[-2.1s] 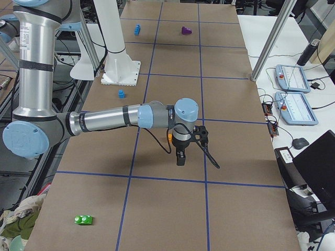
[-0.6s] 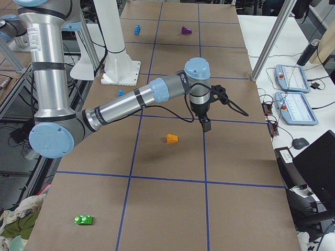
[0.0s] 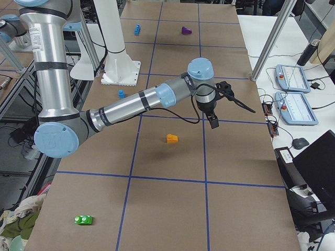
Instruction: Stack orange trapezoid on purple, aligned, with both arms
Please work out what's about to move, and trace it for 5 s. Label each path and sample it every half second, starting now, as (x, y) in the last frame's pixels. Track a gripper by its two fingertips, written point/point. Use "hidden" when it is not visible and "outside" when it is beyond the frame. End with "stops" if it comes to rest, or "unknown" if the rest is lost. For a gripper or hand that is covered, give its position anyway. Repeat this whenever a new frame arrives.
purple trapezoid block: (186, 31) (186, 31) (186, 31) (186, 31) (186, 31) (186, 31) (186, 31) (186, 35) (186, 41) (185, 48) (182, 56)
robot's left gripper: outside (194, 9)/(192, 13) (191, 22)/(190, 27) (187, 26)/(187, 31) (185, 28)/(185, 33) (184, 30)/(184, 33) (184, 31)/(184, 33) (185, 31)/(185, 33) (188, 31)/(188, 33) (184, 43)/(184, 45) (178, 61)/(178, 64)

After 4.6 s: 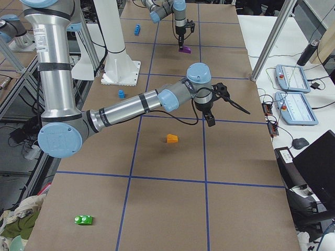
purple trapezoid block: (185, 50) (181, 59) (177, 68) (174, 73) stops
robot's left gripper: (182, 48)/(181, 51) (176, 65)/(176, 68) (171, 70)/(171, 73) (171, 71)/(171, 74) (171, 71)/(170, 74) (170, 71)/(170, 74) (170, 71)/(169, 74) (169, 71)/(168, 75) (171, 63)/(169, 71) (174, 33)/(171, 39) (187, 7)/(182, 13)
robot's right gripper: (203, 111)/(210, 125) (203, 111)/(210, 125) (203, 111)/(210, 125) (202, 111)/(210, 125) (202, 112)/(209, 126) (202, 112)/(209, 127) (202, 112)/(209, 126) (202, 112)/(209, 126) (201, 112)/(208, 127) (194, 108)/(199, 122) (182, 113)/(186, 127)

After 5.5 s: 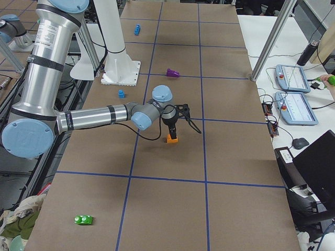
orange trapezoid block: (172, 139) (172, 139) (174, 136) (176, 132) (178, 129) (180, 111) (183, 88) (183, 70) (176, 67) (172, 66) (171, 67)
robot's right gripper: (173, 125)/(175, 139) (171, 131)/(172, 144) (170, 133)/(171, 144) (172, 134)/(172, 139) (175, 129)/(176, 133) (190, 106)/(191, 110) (191, 81)/(192, 85) (182, 66)/(182, 70) (174, 63)/(173, 66) (170, 64)/(170, 67) (169, 65)/(168, 67)

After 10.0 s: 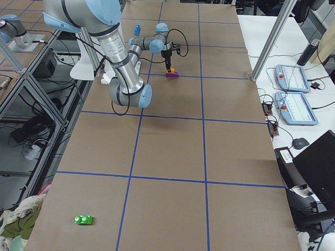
robot's right gripper: (170, 67)/(170, 72) (172, 63)/(172, 70) (188, 59)/(188, 68) (207, 73)/(210, 84) (207, 113)/(212, 127) (189, 143)/(190, 159) (181, 151)/(183, 169) (177, 157)/(179, 175) (178, 157)/(180, 174) (178, 155)/(181, 172) (178, 152)/(181, 169)

